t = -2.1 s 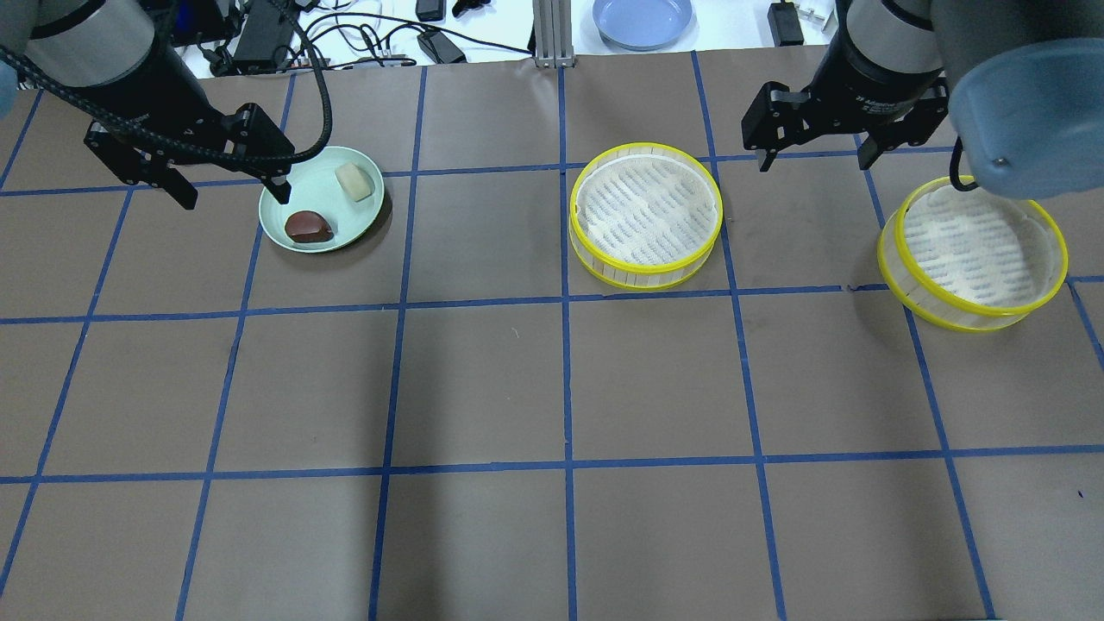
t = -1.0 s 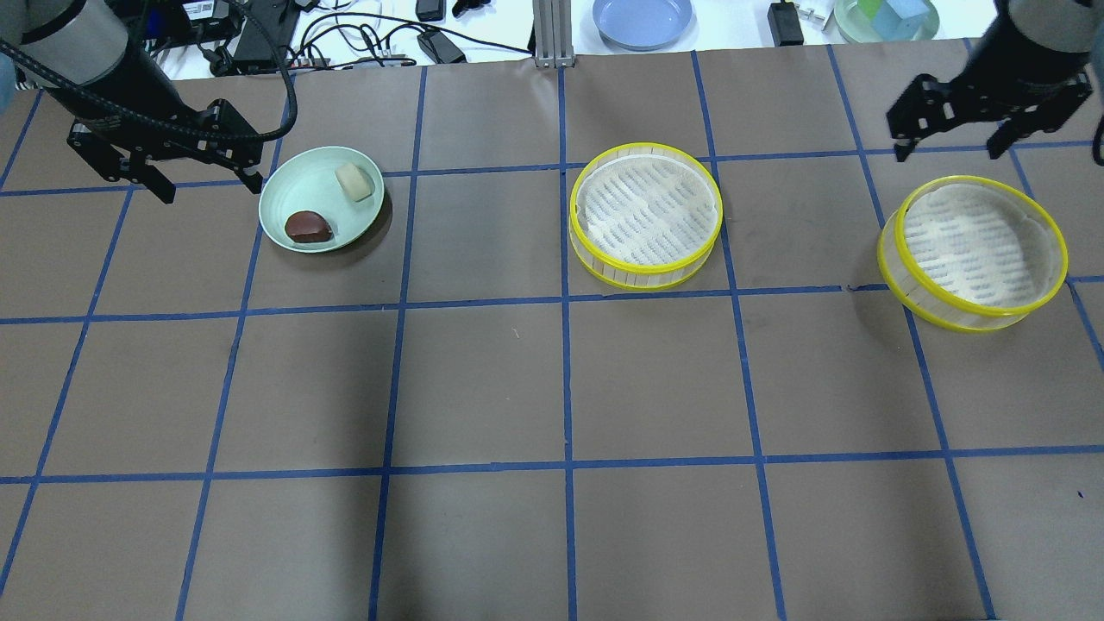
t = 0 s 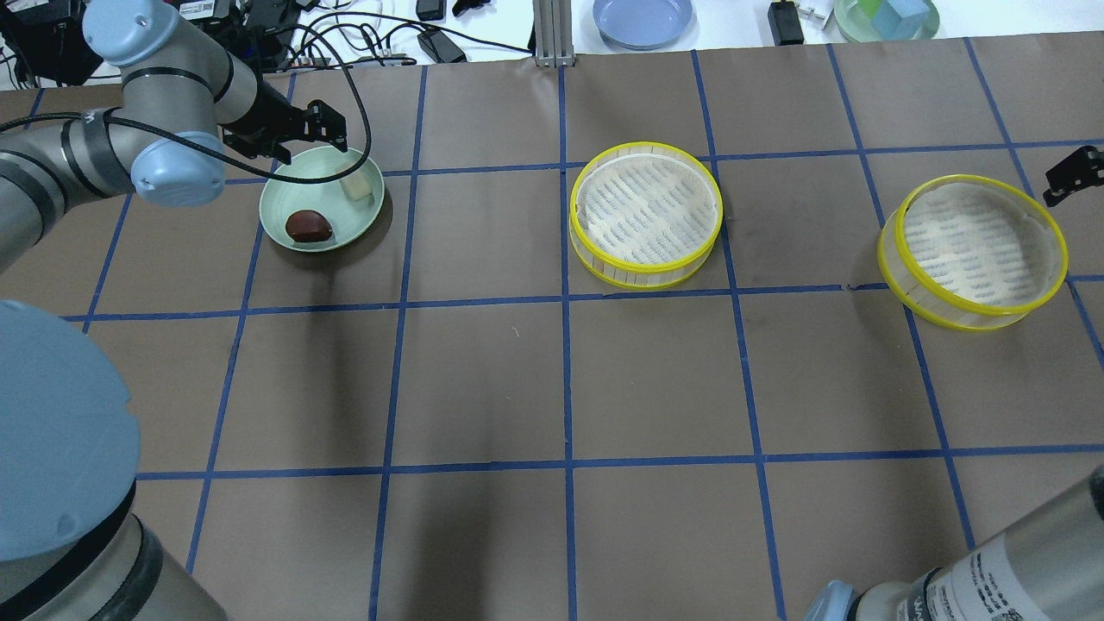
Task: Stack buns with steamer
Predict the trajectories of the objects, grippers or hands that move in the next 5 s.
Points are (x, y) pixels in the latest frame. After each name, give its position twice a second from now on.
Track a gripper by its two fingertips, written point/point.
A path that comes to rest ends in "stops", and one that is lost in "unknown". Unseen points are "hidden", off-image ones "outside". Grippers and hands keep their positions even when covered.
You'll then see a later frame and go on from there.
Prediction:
white bun: (354, 181) (354, 181) (352, 179) (346, 170) (377, 119) (496, 119) (591, 158) (607, 197) (599, 212) stops
yellow-rimmed steamer tray: (973, 252) (973, 252) (973, 252) (973, 252) (972, 253) (971, 253) (973, 249) (978, 243) (987, 229) (976, 218) (910, 187)
robot's left gripper: (289, 161)/(340, 148) (313, 180)/(360, 162) (332, 186)/(366, 172) (338, 176)/(345, 173) (364, 140)/(369, 137) (489, 115)/(493, 112) (601, 163)/(605, 160) (609, 192)/(635, 171) (571, 183)/(622, 150) (547, 186)/(599, 157) (427, 149)/(484, 124)
robot's right gripper: (1051, 199)/outside (1015, 220)/(1073, 214) (1017, 235)/(1068, 229) (1024, 241)/(1046, 239) (1034, 242)/(1044, 240) (1040, 236)/(1049, 235) (1043, 235)/(1049, 234) (1054, 225)/(1060, 225) (1064, 212)/(1070, 211) (1062, 208)/(1069, 207) (995, 177)/(1002, 177)

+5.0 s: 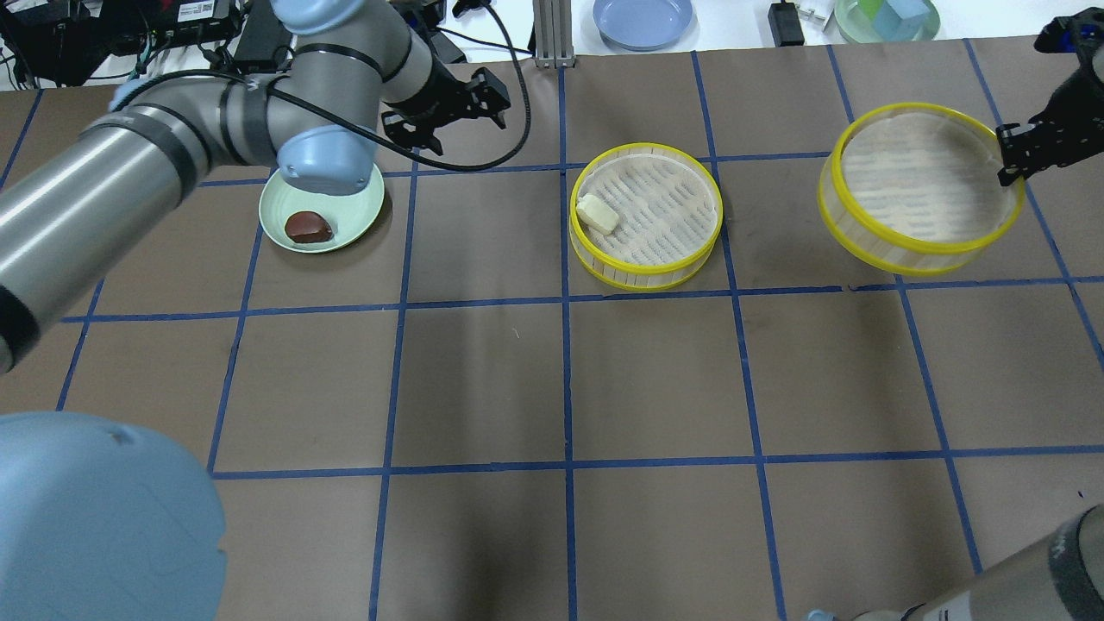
brown bun: (307, 226) (307, 226) (307, 226) (307, 226) (307, 226) (300, 214) (284, 186) (272, 168) (262, 160) (258, 159) (279, 156)
yellow-rimmed steamer tray: (921, 188) (803, 178) (686, 167) (671, 172) (656, 177) (647, 181) (646, 185) stops
robot's left gripper: (440, 151)/(497, 126) (312, 160)/(372, 147) (270, 199)/(326, 199) (280, 211)/(332, 214) (289, 227)/(334, 229) (303, 224)/(319, 225) (285, 186)/(299, 186) (278, 165)/(289, 165) (266, 156)/(277, 156) stops
robot's right gripper: (1003, 179)/(1010, 179) (889, 165)/(896, 166) (772, 173)/(778, 174) (746, 183)/(752, 184) (733, 188)/(739, 190) (718, 192)/(724, 193) (723, 194)/(729, 195) (722, 205)/(728, 206) (723, 205)/(729, 206) (723, 203)/(729, 204) (714, 191)/(747, 198)

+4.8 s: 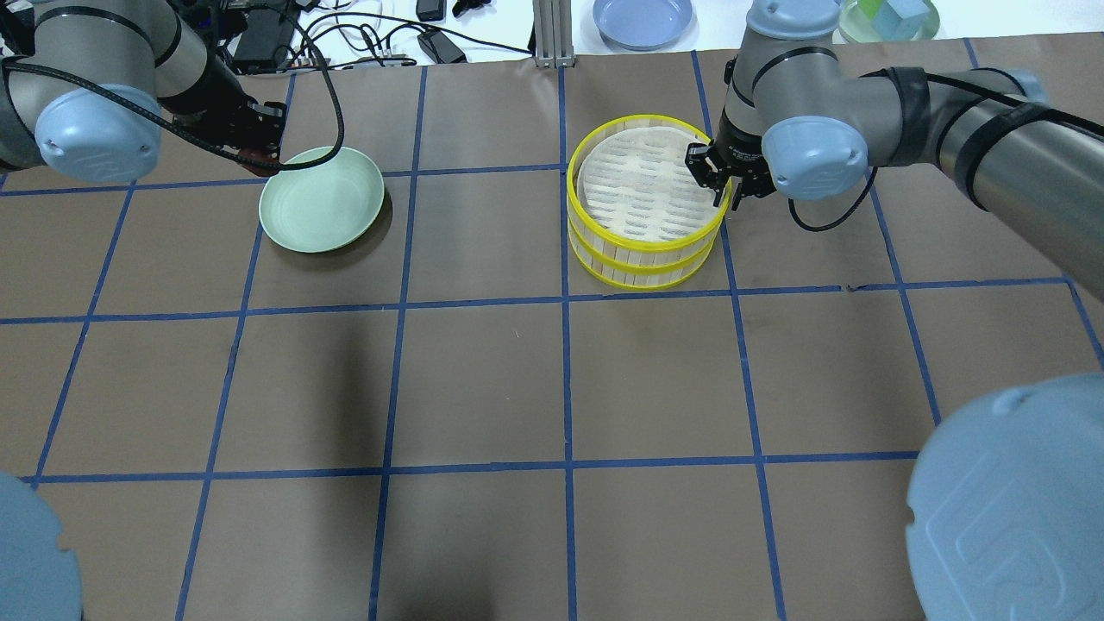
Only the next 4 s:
brown bun: (259, 160) (314, 150) (368, 139) (445, 130) (533, 134) (595, 169) (598, 185) (592, 181) (592, 170)
robot's left gripper: (263, 157)/(274, 156) (262, 148)/(274, 148) (335, 130)/(346, 127) (449, 134)/(459, 129) (534, 126)/(544, 119) (598, 160)/(609, 153) (604, 171)/(638, 147) (527, 150)/(587, 119) (341, 151)/(415, 138)
robot's right gripper: (720, 201)/(732, 204) (714, 161)/(780, 175) (745, 149)/(832, 164) (757, 160)/(851, 162) (759, 164)/(854, 165) (761, 162)/(855, 162) (760, 154)/(854, 154) stops

